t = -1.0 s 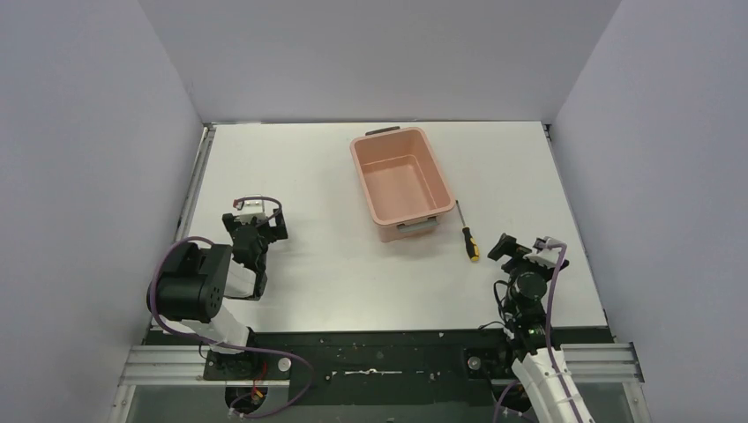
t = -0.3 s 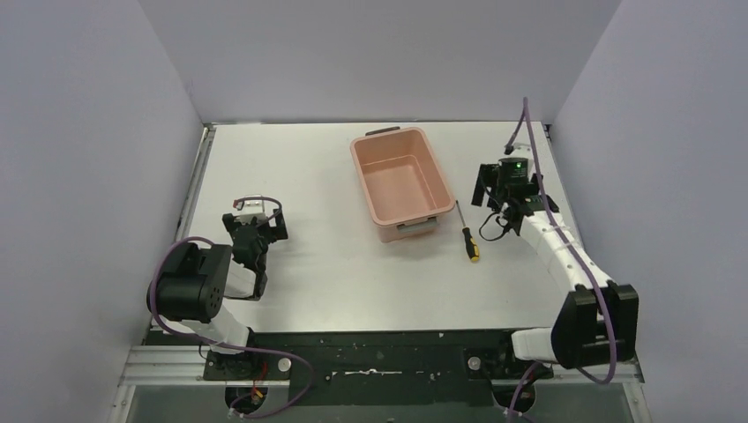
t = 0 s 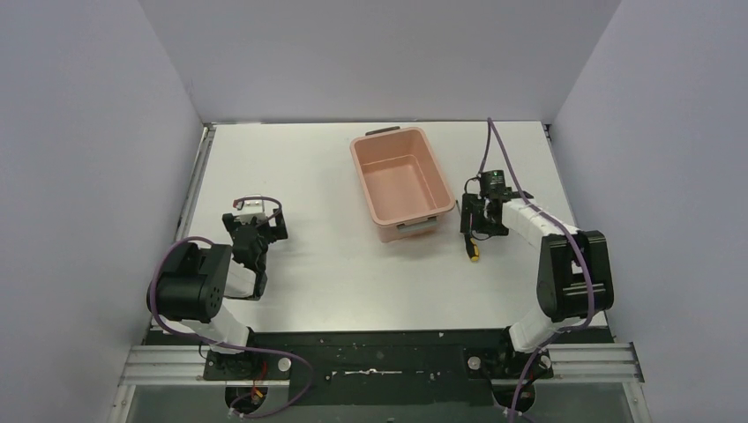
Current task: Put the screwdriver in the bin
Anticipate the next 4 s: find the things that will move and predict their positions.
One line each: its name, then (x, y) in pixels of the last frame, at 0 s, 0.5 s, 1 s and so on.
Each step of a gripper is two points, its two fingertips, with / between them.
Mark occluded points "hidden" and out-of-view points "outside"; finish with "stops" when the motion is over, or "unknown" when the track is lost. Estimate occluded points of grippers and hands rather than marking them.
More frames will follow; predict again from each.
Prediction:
screwdriver with black and yellow handle: (467, 233) (476, 230) (490, 169) (404, 167) hidden (394, 203) stops
right gripper: (465, 230)/(500, 233) (473, 234)/(481, 234) (485, 171)/(494, 171) (401, 175)/(410, 173) (396, 215)/(406, 211) (391, 207)/(424, 202) (436, 186)/(489, 185) (467, 210)/(527, 214) (477, 251)/(533, 259)

